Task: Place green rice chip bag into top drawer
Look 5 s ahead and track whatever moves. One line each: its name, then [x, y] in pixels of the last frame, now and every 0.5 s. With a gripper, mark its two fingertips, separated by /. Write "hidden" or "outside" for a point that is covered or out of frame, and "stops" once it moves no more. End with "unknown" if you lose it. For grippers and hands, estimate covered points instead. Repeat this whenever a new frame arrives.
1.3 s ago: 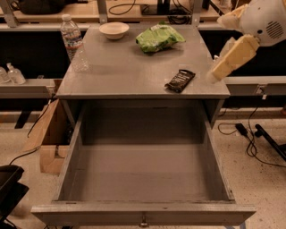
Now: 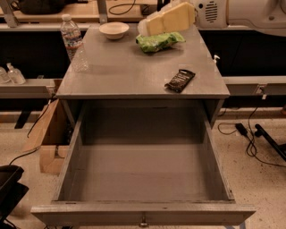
robot gripper: [140, 30]/[162, 8] [140, 36]/[161, 8] [139, 42]/[160, 8] [139, 45]/[159, 8] [142, 42]/[160, 9] [144, 40]/[161, 10] [145, 40]/[162, 12] [146, 41]/[164, 13] [144, 41]/[165, 15] [139, 40]/[166, 18] [138, 41]/[167, 20]

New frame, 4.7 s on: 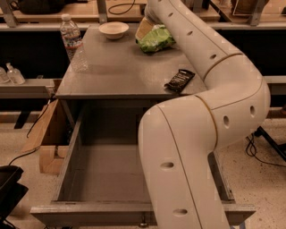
robot gripper: [138, 39]/[166, 19] [138, 42]/[167, 20] [137, 44]/[167, 23] [135, 47]/[166, 26] [135, 53]/[166, 31] [135, 54]/[164, 34] [141, 52]/[157, 38] stops

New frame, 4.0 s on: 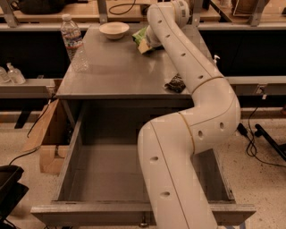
robot gripper: [141, 52]/[157, 38] [141, 52]/[157, 38] [141, 52]/[157, 38] [141, 52]/[157, 38] [141, 52]/[157, 38] [141, 52]/[157, 38] [141, 52]/[157, 38] [141, 52]/[157, 38] [141, 52]/[157, 38] [141, 52]/[157, 38] [135, 55]/[164, 34]

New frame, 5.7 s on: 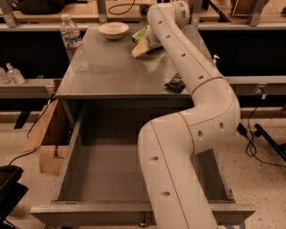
robot gripper: [134, 55]/[164, 34] [138, 53]/[161, 36] [150, 47]/[155, 42] [149, 37]/[154, 34] [149, 28]/[153, 25] [149, 23]/[155, 19] [147, 22]/[157, 15] [143, 33]/[162, 14] [144, 44]/[164, 20] [143, 49]/[167, 23] [142, 53]/[171, 25]

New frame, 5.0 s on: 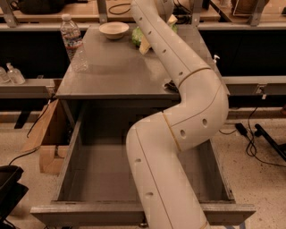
green rice chip bag: [154, 36] [154, 36] [154, 36] [154, 36] [153, 36] [153, 36] [153, 35] [149, 34] [144, 34] [132, 30] [128, 28]
robot gripper: [142, 53]/[171, 25] [140, 53]/[172, 28] [139, 53]/[170, 30] [138, 52]/[167, 32] [142, 50]/[162, 35] [146, 47]/[158, 37] [149, 46]/[154, 41] [144, 43]/[149, 39] [139, 41]/[144, 37] [128, 33]/[133, 30] [123, 30]/[128, 27]

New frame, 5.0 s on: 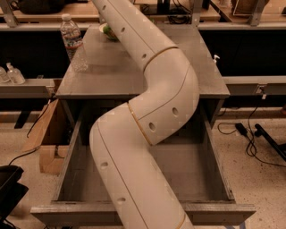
green rice chip bag: [128, 28] [131, 31] [130, 30] [129, 26] [129, 25] [131, 26] [139, 30] [162, 36] [177, 37] [165, 54] [161, 59]
robot gripper: [123, 30]/[128, 27] [125, 30]/[130, 28] [125, 27]/[130, 24] [123, 22]/[128, 20] [121, 20]/[126, 18] [124, 21]/[129, 19] [134, 24]/[139, 21] [159, 29]/[165, 27] [177, 30]/[185, 31] [166, 48]/[173, 48] [163, 54]/[170, 54]

